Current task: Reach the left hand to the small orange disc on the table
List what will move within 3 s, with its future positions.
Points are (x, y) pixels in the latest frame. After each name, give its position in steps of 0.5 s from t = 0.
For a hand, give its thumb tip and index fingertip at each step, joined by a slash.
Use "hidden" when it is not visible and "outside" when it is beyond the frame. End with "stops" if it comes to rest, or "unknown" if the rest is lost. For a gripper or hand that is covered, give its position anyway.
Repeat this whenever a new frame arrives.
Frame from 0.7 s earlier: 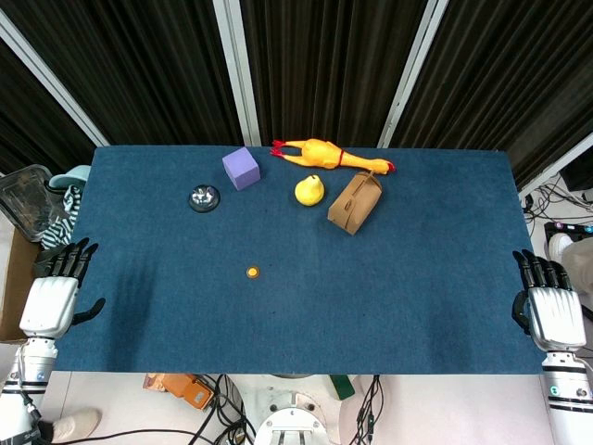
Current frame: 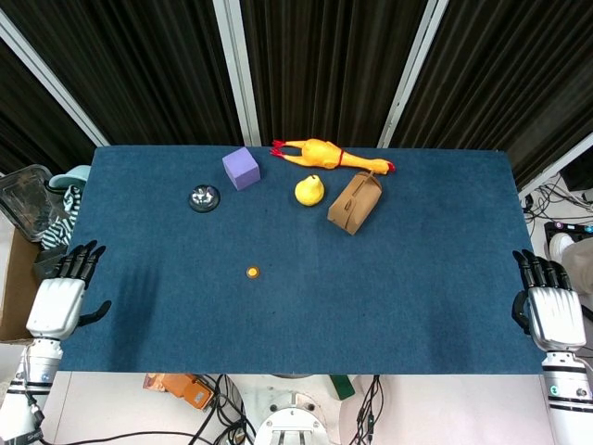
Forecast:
left robot hand: (109, 302)/(104, 248) (196, 320)/(210, 267) (239, 301)/(256, 258) (255, 291)/(269, 263) (255, 284)/(266, 263) (252, 279)/(258, 264) (245, 275)/(251, 261)

